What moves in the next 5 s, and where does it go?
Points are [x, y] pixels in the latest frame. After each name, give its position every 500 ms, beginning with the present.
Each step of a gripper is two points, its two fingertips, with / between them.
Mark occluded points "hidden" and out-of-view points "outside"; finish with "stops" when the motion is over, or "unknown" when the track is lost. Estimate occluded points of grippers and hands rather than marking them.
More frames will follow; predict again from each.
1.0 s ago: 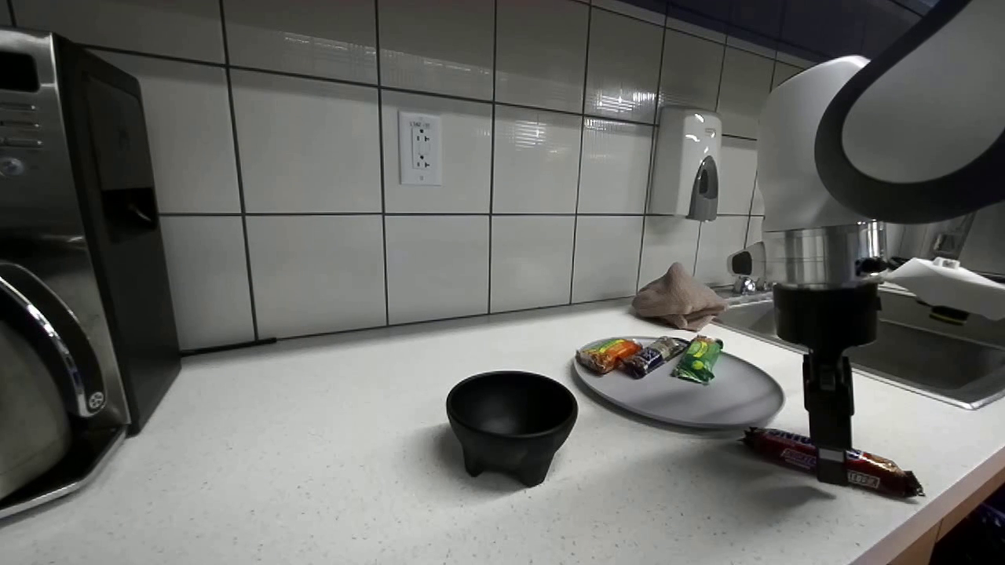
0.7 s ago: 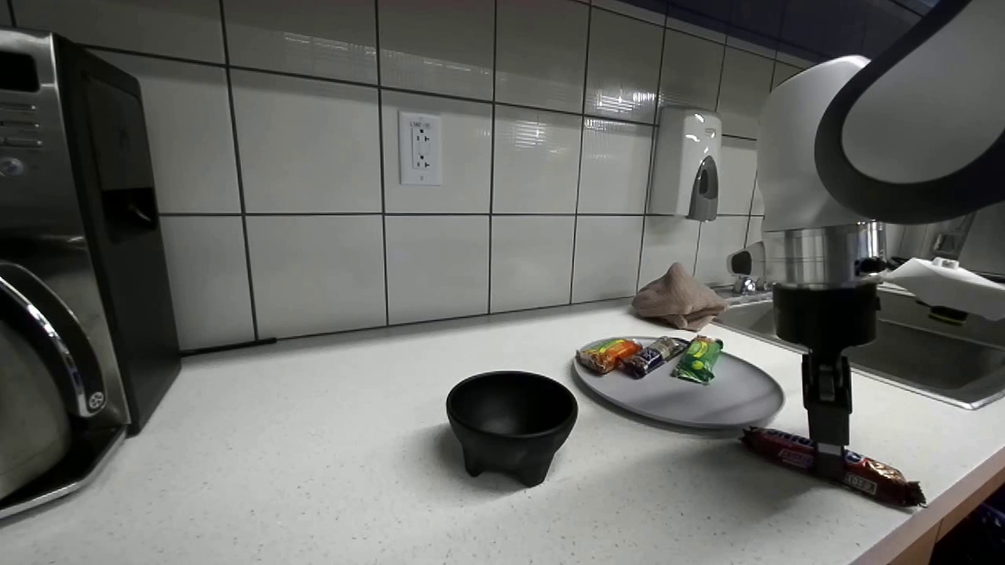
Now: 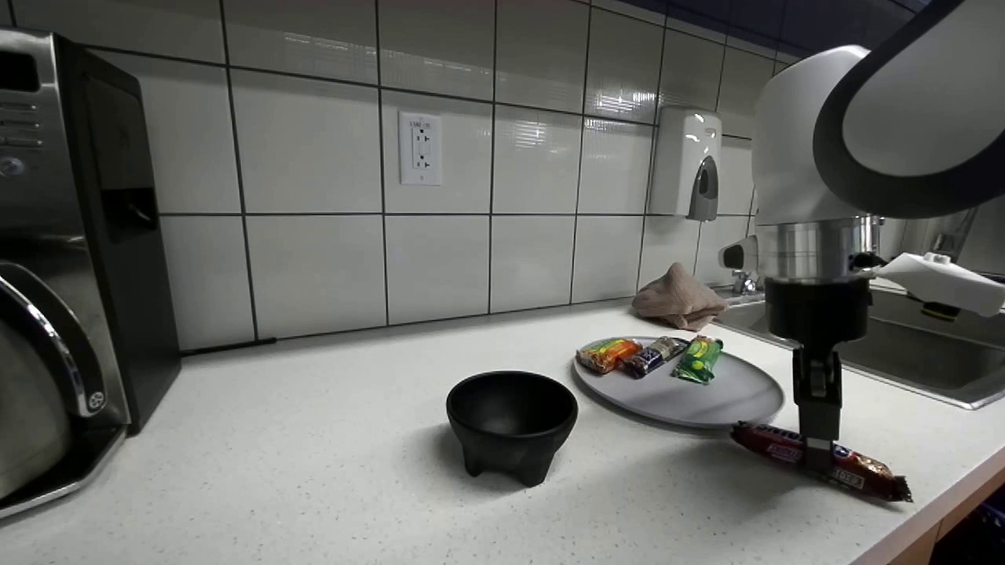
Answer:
dark red candy bar: [820, 460] [801, 431] [776, 394] [749, 371] [724, 372] [707, 377] [699, 388] stops
gripper: [817, 459]/[819, 469] [801, 432]/[803, 440] [773, 394]/[774, 401] [746, 368]/[748, 374] [721, 368]/[724, 374] [705, 377]/[709, 383] [694, 374]/[701, 388] [683, 356]/[697, 385] [688, 350]/[681, 373] [690, 323]/[661, 340] [704, 299]/[661, 311]

